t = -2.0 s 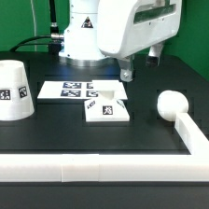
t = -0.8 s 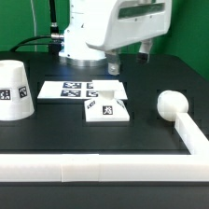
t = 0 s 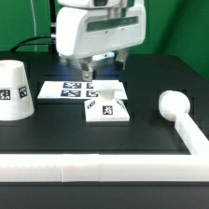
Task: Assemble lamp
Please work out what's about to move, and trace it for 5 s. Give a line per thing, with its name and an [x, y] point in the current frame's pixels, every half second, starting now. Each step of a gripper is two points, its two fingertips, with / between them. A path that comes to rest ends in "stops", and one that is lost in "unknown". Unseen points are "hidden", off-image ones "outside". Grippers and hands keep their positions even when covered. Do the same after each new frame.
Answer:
white lamp base: [107, 103] [107, 103] [107, 103] [107, 103] [107, 103] [106, 103] [106, 104] [126, 114] [150, 127] [162, 135] [165, 138]
gripper: [93, 78]/[117, 70] [81, 78]/[109, 72] [81, 77]/[116, 74] [85, 78]/[121, 77] [87, 88]/[123, 87] [92, 92]/[119, 90] [92, 92]/[119, 90] [100, 99]/[128, 97] [134, 114]/[165, 112] [148, 123]/[181, 120] [151, 128]/[186, 126]

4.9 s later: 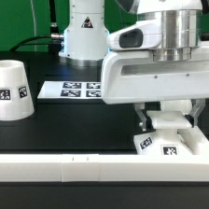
gripper: [151, 128]/[186, 126] [147, 129]/[190, 125] [132, 98]/[172, 95] [141, 85]/[179, 82] [157, 87]/[195, 85] [158, 89]/[195, 87] [158, 87]/[194, 86] [155, 89]/[190, 89] [153, 97]/[188, 97] [155, 106]/[189, 106] [152, 108]/[186, 109]

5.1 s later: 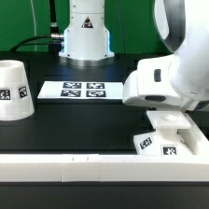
white lamp bulb: [172, 104] [171, 104] [172, 81] [174, 77] [174, 61] [174, 64] [175, 62] [178, 62] [182, 63] [179, 70] [177, 77]
gripper: [154, 108]/[183, 110] [155, 109]/[183, 111] [154, 89]/[183, 86] [157, 84]/[187, 80] [156, 67]/[189, 62] [157, 68]/[191, 64] [158, 59]/[194, 56] [164, 62]/[198, 61] [165, 60]/[199, 60] [163, 66]/[196, 67] [161, 73]/[194, 72]

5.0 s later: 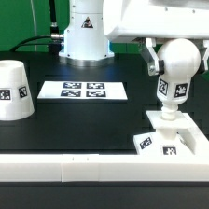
white lamp bulb: [177, 77] [175, 86] [173, 92] [169, 91] stops
gripper: [161, 73]/[194, 72] [159, 83]/[191, 82] [158, 87]/[191, 86] [156, 81]/[195, 81] [156, 71]/[196, 71] [156, 79]/[195, 76] [154, 80]/[192, 75] [151, 81]/[188, 76] [153, 81]/[186, 76] [150, 79]/[189, 78] [148, 79]/[188, 80]

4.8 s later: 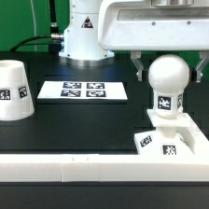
white lamp bulb: [169, 91] [169, 92] [168, 92] [172, 93] stops
gripper: [148, 79]/[189, 80] [151, 77]/[188, 81] [153, 77]/[182, 83] [155, 77]/[188, 84] [150, 79]/[196, 81] [147, 81]/[196, 79] [150, 83]/[193, 77] [152, 84]/[186, 76] [162, 85]/[177, 75] [177, 89]/[174, 78] [181, 90]/[167, 78]

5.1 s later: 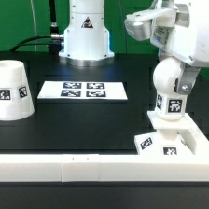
white lamp bulb: [173, 93] [171, 93] [169, 92] [169, 93] [169, 93] [170, 93] stops
gripper: [180, 90]/[165, 78] [176, 89]/[168, 79] [161, 88]/[175, 80] [155, 87]/[184, 80] [152, 85]/[188, 82] [149, 84]/[188, 84] [155, 81]/[190, 87] [160, 80]/[187, 90] [154, 80]/[193, 89] [148, 86]/[195, 87] [148, 86]/[194, 82]

